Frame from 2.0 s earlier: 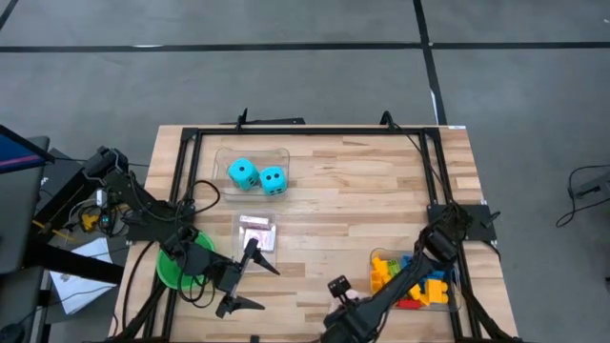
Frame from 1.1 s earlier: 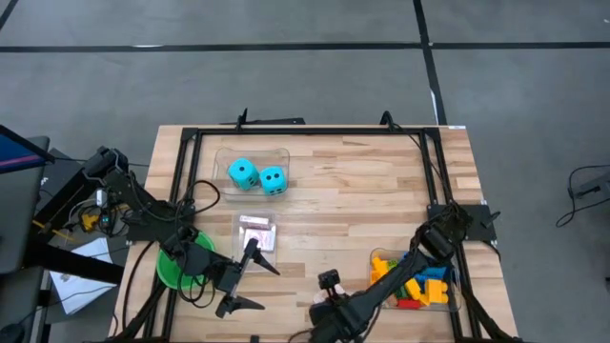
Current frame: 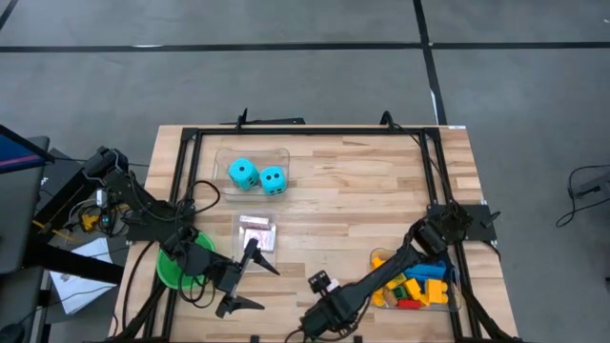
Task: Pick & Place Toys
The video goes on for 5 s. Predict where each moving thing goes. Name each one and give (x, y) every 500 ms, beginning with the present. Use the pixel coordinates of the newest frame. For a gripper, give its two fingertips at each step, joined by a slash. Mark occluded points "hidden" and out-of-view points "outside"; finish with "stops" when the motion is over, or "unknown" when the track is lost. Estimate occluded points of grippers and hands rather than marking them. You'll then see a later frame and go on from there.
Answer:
orange and white card box: (327, 293) (325, 293) hidden hidden (325, 270) (322, 249) (315, 237) (313, 233) (295, 218) (263, 220) hidden
robot's left gripper: (280, 275)/(265, 308) (280, 276)/(265, 308) (280, 276)/(265, 308) (280, 275)/(265, 307) (287, 258)/(276, 291) (304, 234)/(300, 266) (307, 225)/(307, 255) (312, 225)/(313, 240) (300, 210)/(301, 214) (263, 220)/(264, 224) (260, 236)/(260, 240)
robot's right gripper: (335, 312)/(322, 289) (334, 309)/(322, 286) (335, 310)/(323, 287) (336, 304)/(327, 285) (320, 279)/(319, 263) (310, 253)/(316, 241) (303, 242)/(309, 229) (300, 239)/(305, 227) (303, 253)/(309, 238) (335, 253)/(350, 231) (342, 257)/(355, 233)

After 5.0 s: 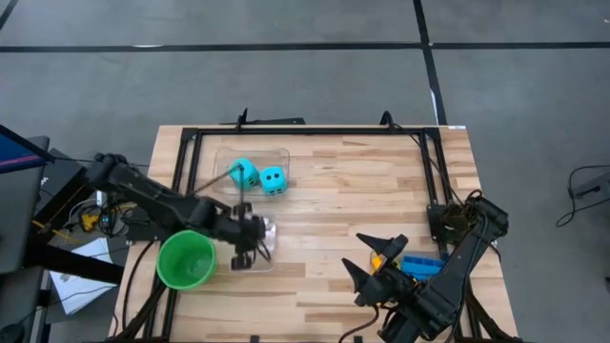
robot's left gripper: (260, 236)/(260, 240) (248, 257)/(247, 261) (243, 253)/(243, 257) (244, 256)/(244, 260) (246, 253)/(245, 265) (249, 246)/(248, 260) (260, 215)/(262, 231) (260, 217)/(260, 228) (263, 205)/(263, 205) (248, 206)/(248, 206) (242, 204)/(242, 204)

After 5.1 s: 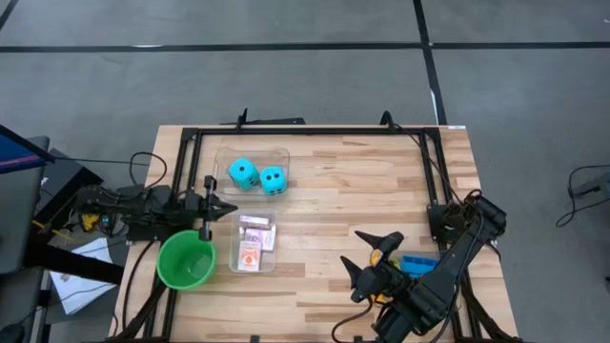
robot's right gripper: (340, 255)/(354, 231) (338, 251)/(353, 228) (322, 227)/(341, 208) (267, 255)/(268, 245) (260, 238)/(260, 237) (312, 221)/(312, 221) (347, 220)/(347, 220) (357, 220)/(357, 220) (366, 217)/(366, 217) (377, 214)/(377, 214) (381, 210)/(381, 210)

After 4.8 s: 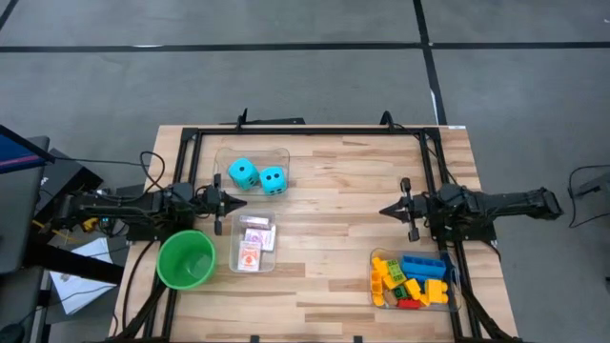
robot's left gripper: (247, 203)/(247, 203) (247, 203)/(247, 204) (247, 203)/(247, 204) (239, 196)/(239, 196) (239, 195)/(239, 195) (239, 195)/(239, 195) (239, 195)/(239, 195) (238, 187)/(238, 187) (238, 187)/(238, 188) (239, 198)/(239, 198) (239, 198)/(239, 198)

